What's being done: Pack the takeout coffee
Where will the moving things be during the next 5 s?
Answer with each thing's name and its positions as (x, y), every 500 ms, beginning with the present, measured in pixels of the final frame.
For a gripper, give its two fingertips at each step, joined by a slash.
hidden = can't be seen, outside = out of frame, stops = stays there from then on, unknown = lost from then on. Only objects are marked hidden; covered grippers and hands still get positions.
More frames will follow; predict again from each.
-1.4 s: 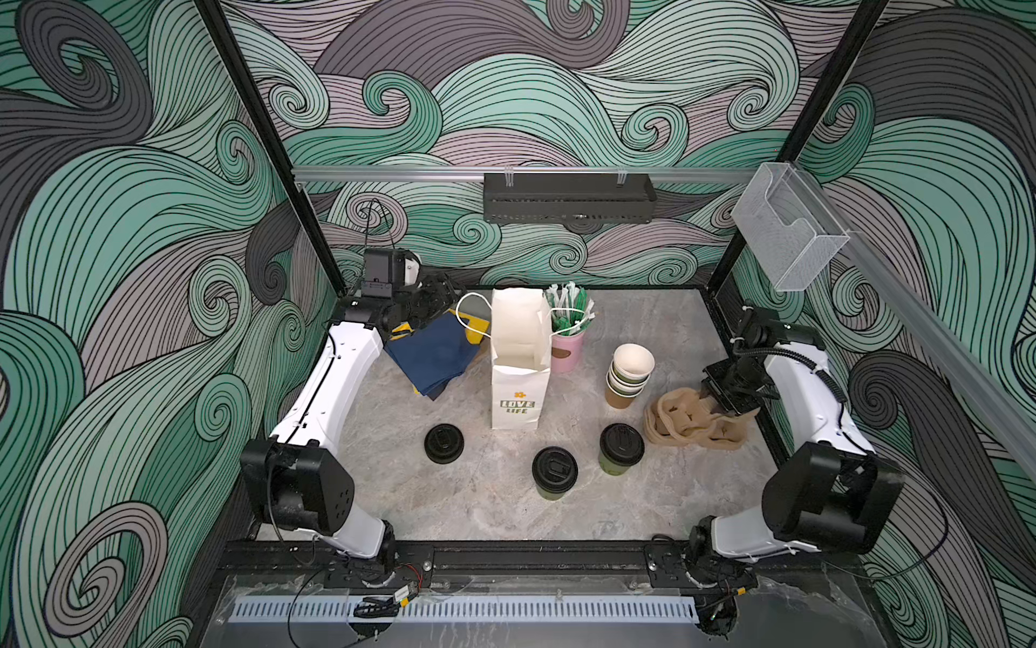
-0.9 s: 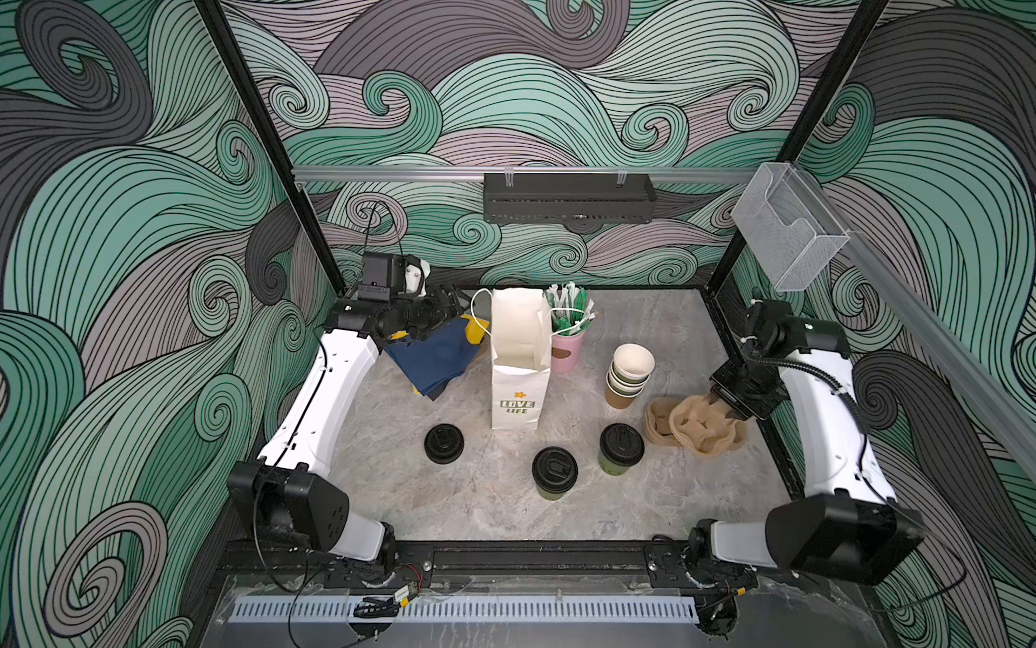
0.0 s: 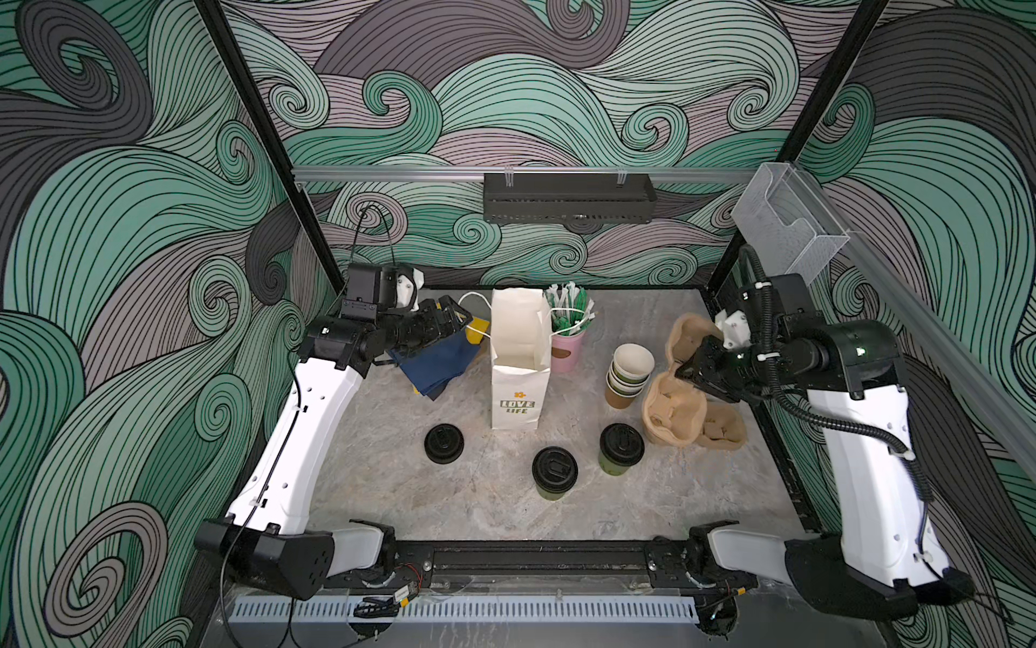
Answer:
brown pulp cup carrier: (681, 382) (623, 355) (564, 327) (526, 318) (520, 332) (518, 345) (519, 355) (520, 366) (520, 370) stops
white paper bag: (520, 358) (520, 358) (520, 358) (516, 365) (512, 376) (513, 377) (517, 382) stops
robot's left gripper: (441, 333)/(470, 316) (459, 326)/(480, 313) (477, 314)/(479, 312) (483, 324)/(484, 323) (485, 337)/(486, 336) (479, 339)/(480, 339) stops
robot's right gripper: (679, 376)/(691, 383) (586, 319)/(597, 323) (541, 315)/(552, 320) (525, 306)/(536, 311) (519, 325)/(531, 328) (516, 342)/(528, 344) (516, 353)/(528, 354) (515, 362)/(527, 363) (513, 370)/(525, 371) (511, 373)/(523, 374) (511, 378)/(522, 379)

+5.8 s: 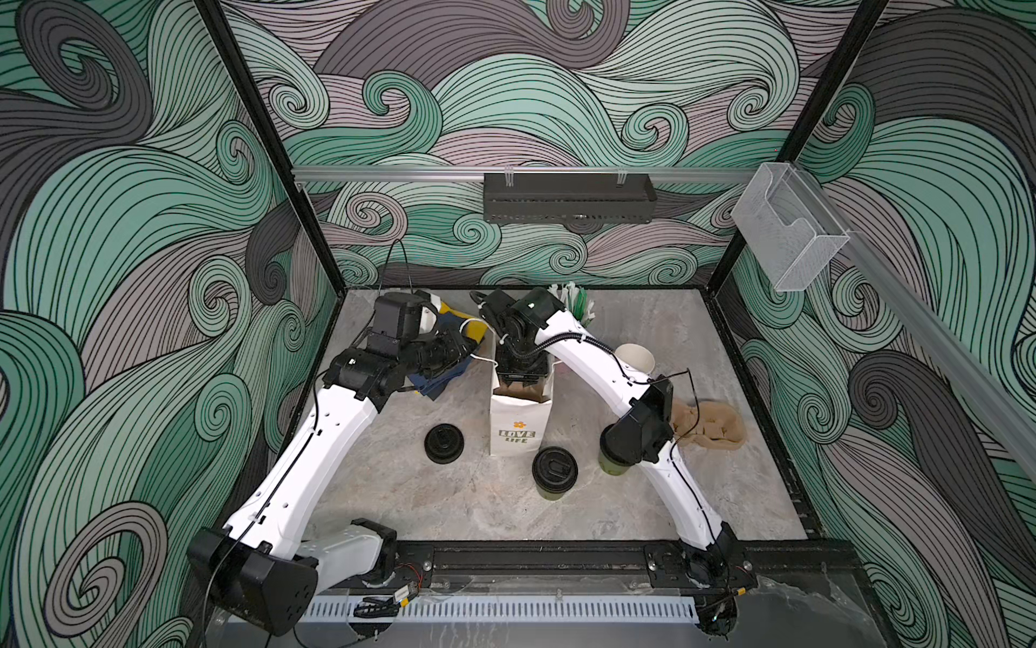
robot's left gripper: (476, 345)/(477, 345) (475, 346)/(476, 345) (474, 345)/(476, 345) (473, 350)/(474, 349) (467, 357)/(468, 356) (466, 358)/(467, 358) (466, 359)/(467, 358) (448, 358)/(466, 347) (437, 350)/(462, 335) (448, 313)/(477, 299) (458, 315)/(490, 305)
robot's right gripper: (510, 384)/(522, 385) (507, 389)/(518, 389) (502, 388)/(523, 388) (507, 372)/(525, 373) (501, 357)/(517, 358) (508, 327)/(530, 329) (530, 354)/(545, 354) (537, 343)/(538, 343) (539, 335)/(542, 335) (536, 318)/(557, 320) (554, 369)/(571, 369)

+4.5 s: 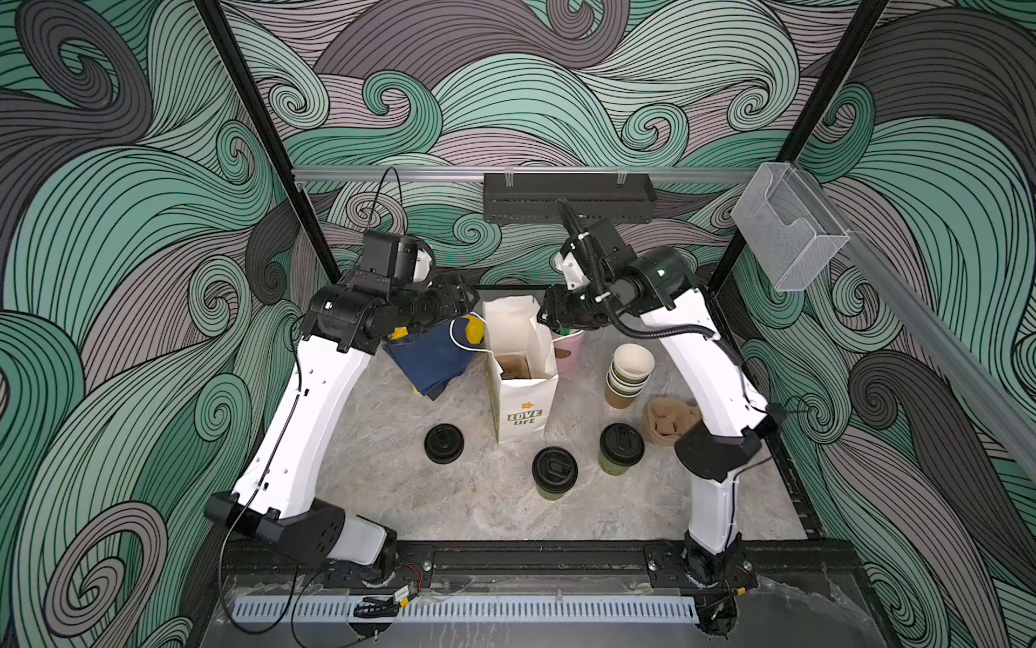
robot's left gripper: (450, 311)/(479, 297) (457, 315)/(489, 305) (452, 340)/(474, 333) (459, 352)/(467, 349) (446, 320)/(472, 306) (451, 341)/(468, 331) (461, 353)/(462, 352) (462, 361)/(464, 359) (453, 349)/(471, 334) (444, 343)/(466, 324) (441, 347)/(463, 329)
robot's right gripper: (538, 320)/(559, 321) (552, 368)/(569, 368) (550, 358)/(551, 358) (555, 349)/(555, 349) (552, 351)/(552, 351) (554, 353)/(554, 353) (558, 349)/(558, 349) (554, 350)/(563, 348) (592, 373)/(612, 371) (618, 441)/(655, 445) (605, 445)/(645, 449)

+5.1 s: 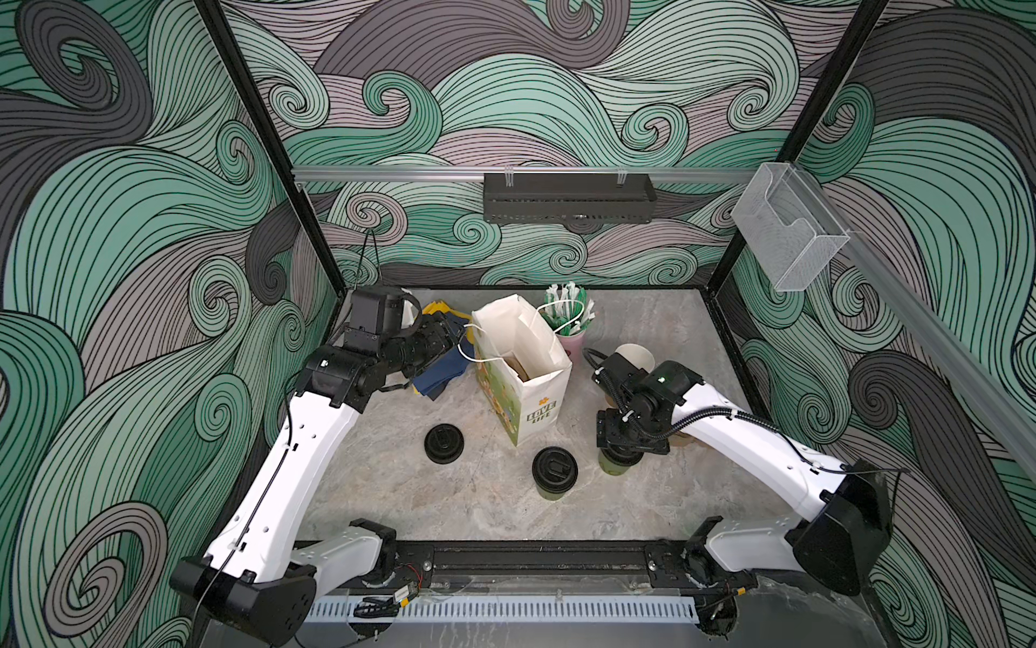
green coffee cup with black lid: (620, 449) (620, 449) (620, 449) (633, 449) (625, 430) (598, 396) (574, 371) (556, 361) (538, 350) (530, 351) (528, 357)
robot's left gripper: (441, 347)/(463, 328) (441, 347)/(463, 328) (441, 347)/(462, 328) (438, 351)/(461, 331) (440, 352)/(464, 331) (446, 351)/(469, 332) (452, 351)/(468, 338) (460, 350)/(467, 345) stops
robot's right gripper: (603, 443)/(642, 448) (605, 442)/(640, 447) (606, 440)/(637, 446) (620, 445)/(651, 448) (632, 433)/(663, 429) (594, 395)/(621, 387) (568, 356)/(593, 348) (543, 341)/(569, 334) (528, 345)/(554, 339) (519, 356)/(544, 349) (517, 366)/(542, 359)

